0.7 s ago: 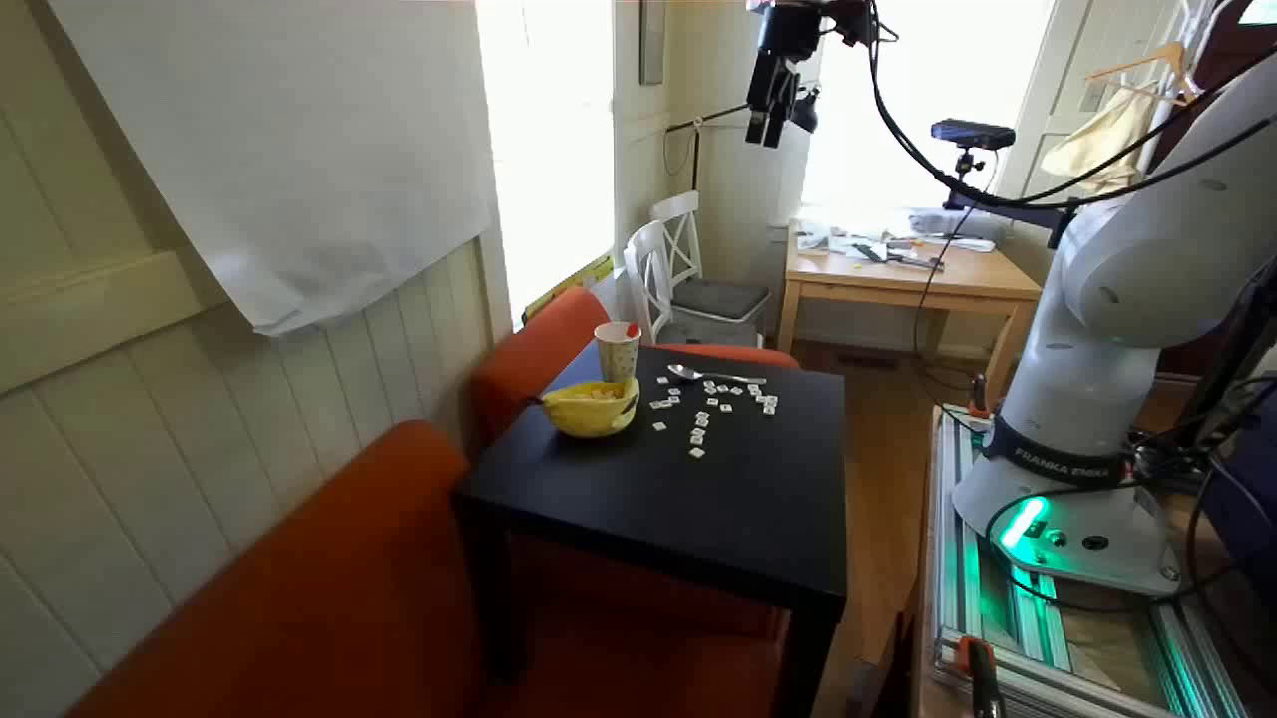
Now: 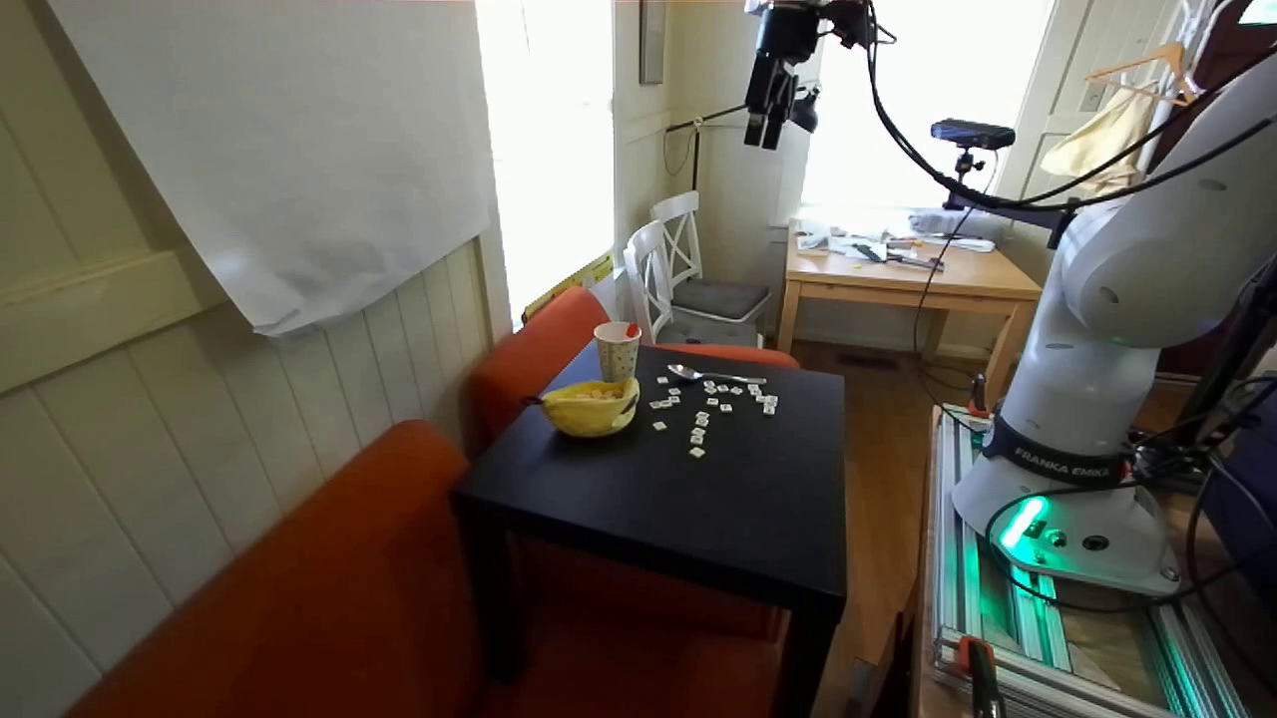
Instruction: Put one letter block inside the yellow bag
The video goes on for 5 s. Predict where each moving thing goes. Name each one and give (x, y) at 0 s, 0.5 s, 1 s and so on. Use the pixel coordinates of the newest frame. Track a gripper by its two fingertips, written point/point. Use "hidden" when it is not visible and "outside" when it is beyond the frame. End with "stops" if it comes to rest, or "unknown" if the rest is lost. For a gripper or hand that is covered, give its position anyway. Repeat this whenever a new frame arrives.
gripper: (771, 148)/(754, 146) (740, 205)/(715, 210) (730, 268)/(691, 278) (720, 325)/(679, 335) (716, 344)/(674, 353) (710, 361)/(670, 376) (690, 383)/(649, 401) (678, 403)/(635, 416) (675, 411)/(633, 420) (668, 416)/(638, 422) (664, 416)/(642, 421)

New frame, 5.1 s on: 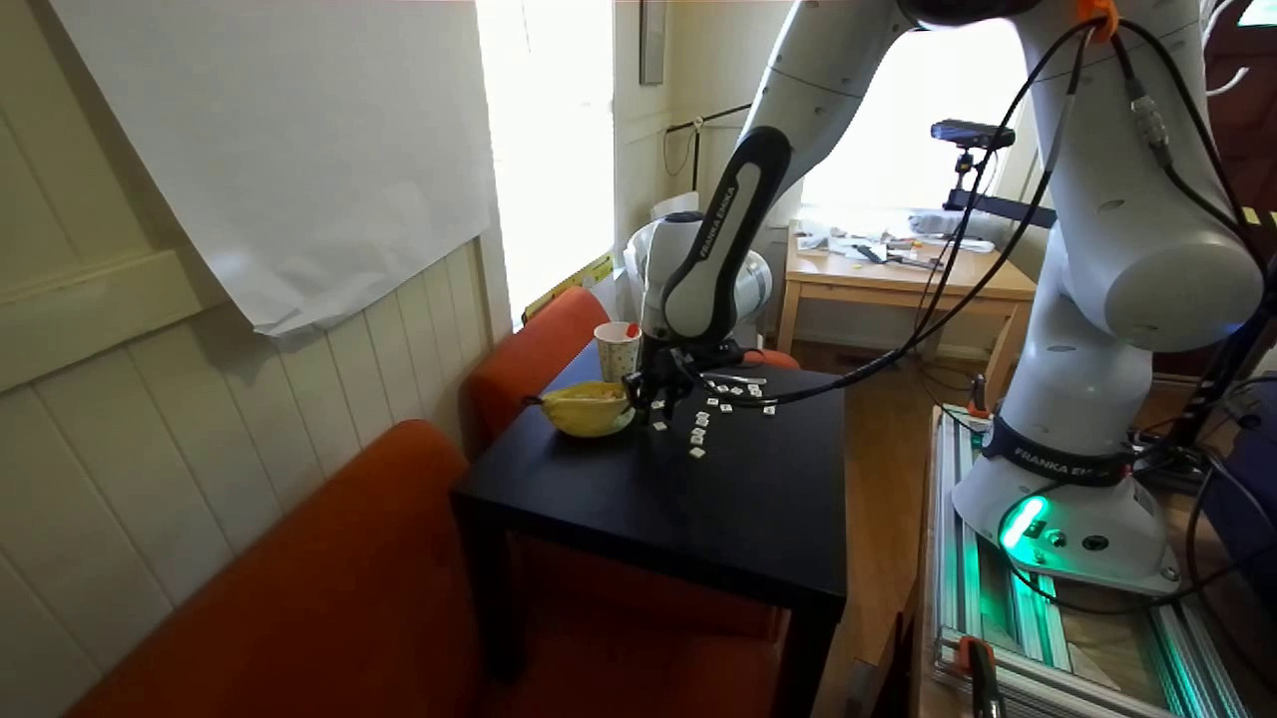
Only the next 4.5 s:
white letter tile: (658, 425) (659, 425) (660, 425) (657, 421) (634, 377) (619, 380) (606, 390) hidden hidden hidden
gripper: (666, 416)/(644, 422) (669, 420)/(652, 425) (668, 423)/(653, 427) (661, 421)/(651, 423) (638, 373)/(628, 375) (615, 374)/(605, 375) (607, 385)/(597, 387) (607, 374)/(579, 379) (682, 360)/(644, 372) (724, 333)/(687, 344)

